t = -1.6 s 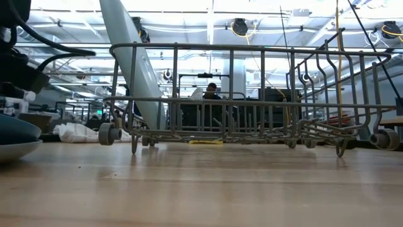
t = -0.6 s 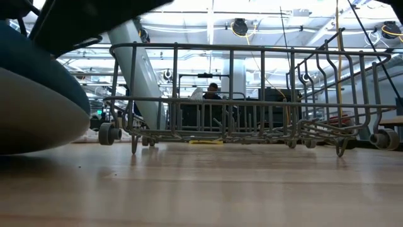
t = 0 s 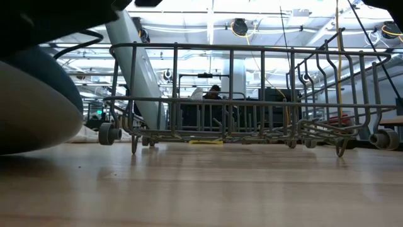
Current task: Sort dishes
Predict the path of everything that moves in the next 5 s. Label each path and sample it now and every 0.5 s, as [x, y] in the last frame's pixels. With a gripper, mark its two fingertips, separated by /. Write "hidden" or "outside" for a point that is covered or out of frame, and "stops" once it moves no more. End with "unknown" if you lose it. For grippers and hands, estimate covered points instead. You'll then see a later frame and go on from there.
blue plate: [19, 95] [23, 85] [26, 76] [30, 55] [35, 16] hidden hidden hidden hidden hidden hidden
grey plate: [19, 108] [19, 125] [19, 142] [19, 153] stops
robot's left gripper: outside outside [8, 133]/[1, 133] [7, 37]/outside outside outside outside outside outside outside outside

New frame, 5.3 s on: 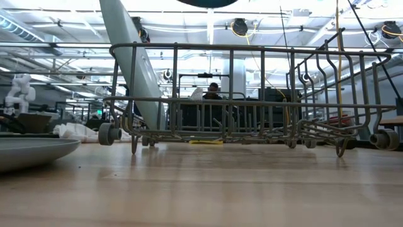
blue plate: [207, 2] [200, 12] [193, 20] [186, 24] [178, 29] [176, 30] [175, 29] [174, 29] [171, 28] [162, 31] [158, 34]
robot's right gripper: outside outside outside outside outside outside outside outside [199, 34]/[199, 34] [187, 45]/[187, 45] [184, 54]/[184, 54]

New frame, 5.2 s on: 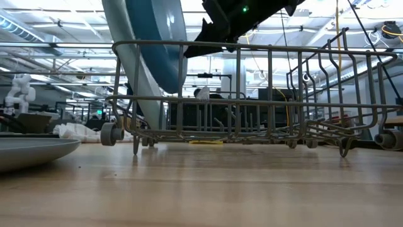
blue plate: [157, 35] [174, 62] [174, 62] [157, 63] [150, 63] stops
grey plate: [19, 153] [19, 153] [19, 153] [19, 153] [19, 153] [19, 153] [19, 153] [19, 153] [19, 149] [19, 140] [19, 131]
robot's right gripper: [185, 56]/[185, 56] [187, 59]/[187, 59] [184, 54]/[184, 54] [169, 28]/[169, 28] [163, 19]/[163, 19] outside outside stops

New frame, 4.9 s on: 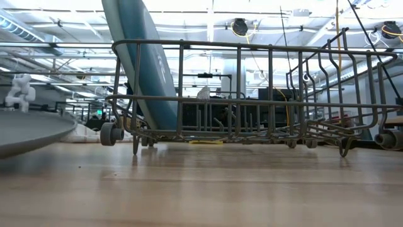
blue plate: [149, 64] [149, 64] [150, 64] [150, 64] [150, 64] [150, 64] [150, 64] [150, 64] [150, 64] [152, 64] [162, 64]
grey plate: [19, 132] [24, 116] [47, 57] [36, 136] [31, 168] [31, 168] [31, 165] [31, 161] [31, 158] [31, 154] [42, 127]
wire dish rack: [251, 95] [251, 95] [253, 95] [253, 95] [253, 95] [253, 95] [253, 95] [253, 95] [253, 95] [254, 95] [263, 96]
pale green plate: [135, 61] [135, 61] [137, 61] [137, 61] [137, 61] [137, 61] [137, 61] [137, 61] [137, 61] [138, 61] [147, 61]
white dish brush: [210, 108] [211, 108] [212, 108] [212, 108] [212, 108] [212, 108] [212, 108] [212, 108] [212, 108] [213, 108] [232, 110]

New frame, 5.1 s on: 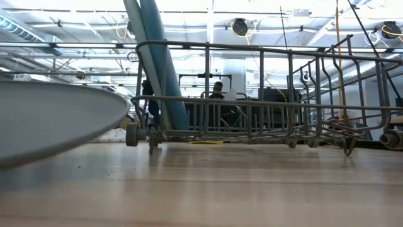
grey plate: [44, 121] [44, 106] [44, 105] [44, 104] [45, 98] [46, 93] [42, 79] [50, 34] [69, 3] hidden [228, 2]
robot's right gripper: outside outside outside [95, 27]/[97, 18] [61, 105]/[63, 89] [70, 102]/[70, 102] [27, 61]/[27, 61] outside outside outside outside

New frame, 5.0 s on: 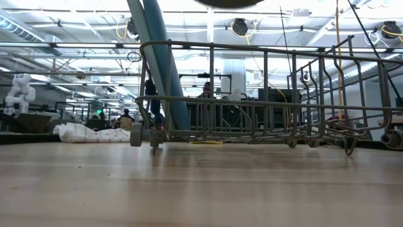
grey plate: [228, 2] [230, 6] [229, 8] [233, 11] [237, 14] [241, 18] [233, 23] [225, 27] [211, 27] [210, 34] [214, 39]
robot's right gripper: outside outside outside outside outside outside outside outside [224, 14]/[224, 14] [215, 38]/[215, 38] [216, 49]/[216, 49]

